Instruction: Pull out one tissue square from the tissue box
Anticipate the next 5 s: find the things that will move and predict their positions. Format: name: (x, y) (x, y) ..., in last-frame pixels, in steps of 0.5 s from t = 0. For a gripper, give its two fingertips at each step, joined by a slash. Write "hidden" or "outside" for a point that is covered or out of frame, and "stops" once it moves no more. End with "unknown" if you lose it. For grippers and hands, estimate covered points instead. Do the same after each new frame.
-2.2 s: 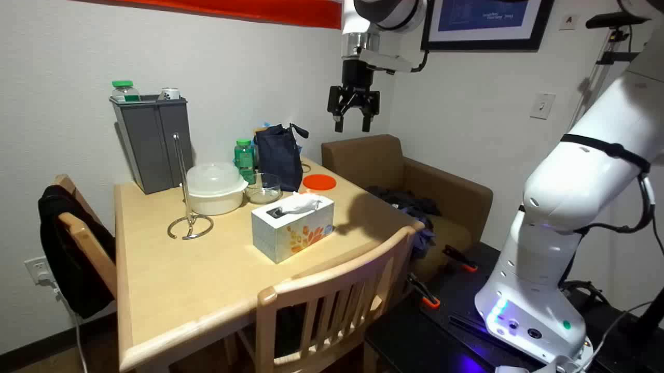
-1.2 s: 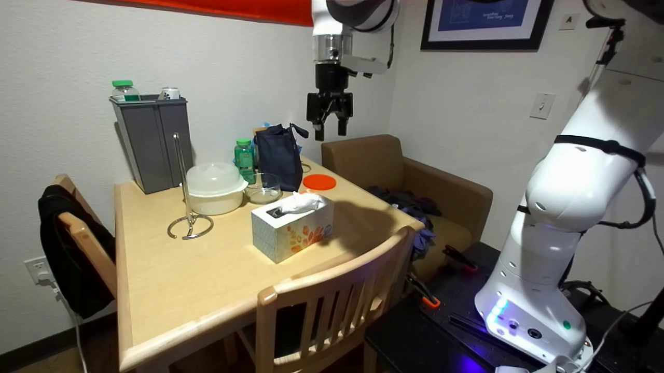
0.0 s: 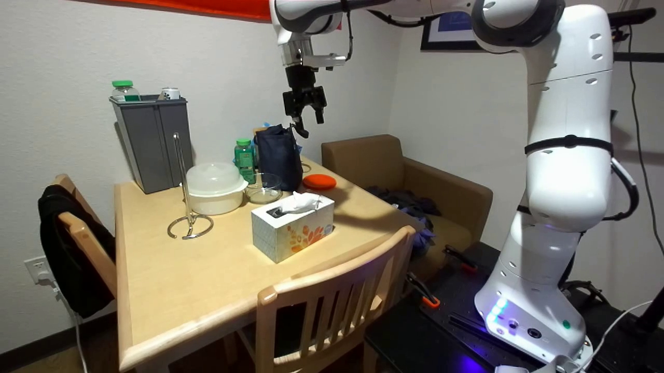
gripper: (319, 124)/(301, 130) (317, 122)/(298, 127) (317, 122)/(298, 127) (316, 138)/(301, 144) (310, 160)/(300, 166) (305, 191)/(295, 199) (305, 191)/(293, 199) (307, 196)/(302, 200) (311, 201)/(310, 201) (314, 195)/(307, 200) (319, 182)/(308, 193)

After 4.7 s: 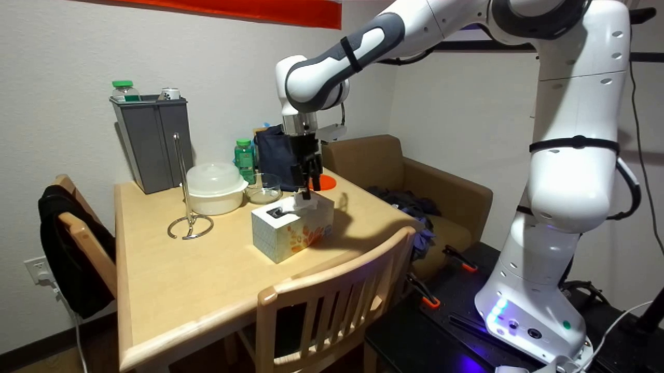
white tissue: (299, 203) (299, 203) (299, 203) (299, 203) (299, 200) (304, 187) (314, 169) (325, 152) (336, 135) (347, 140) (349, 162)
gripper: (316, 191)/(307, 199) (318, 182)/(307, 193) (312, 187)/(301, 198) (306, 199)/(298, 206) (304, 200)/(304, 200) (312, 183)/(311, 184) (320, 159)/(320, 159) (330, 134)/(330, 134) (340, 123)/(340, 124) (353, 133)/(352, 133) (352, 155)/(351, 155)

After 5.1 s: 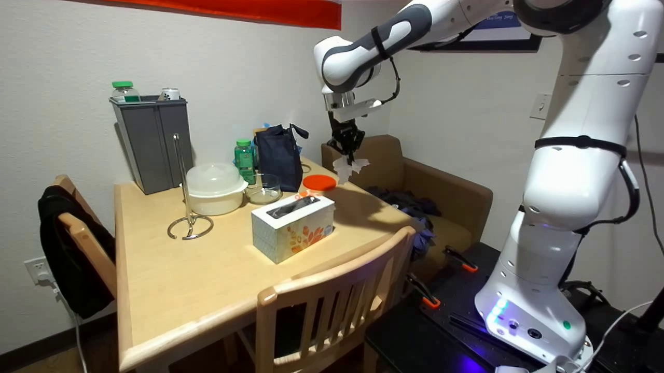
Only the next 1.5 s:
white tissue: (349, 169) (351, 193) (353, 205) (353, 210)
gripper: (351, 164)/(351, 164) (353, 189)/(353, 190) (359, 195)/(351, 198) (357, 160)/(336, 166)

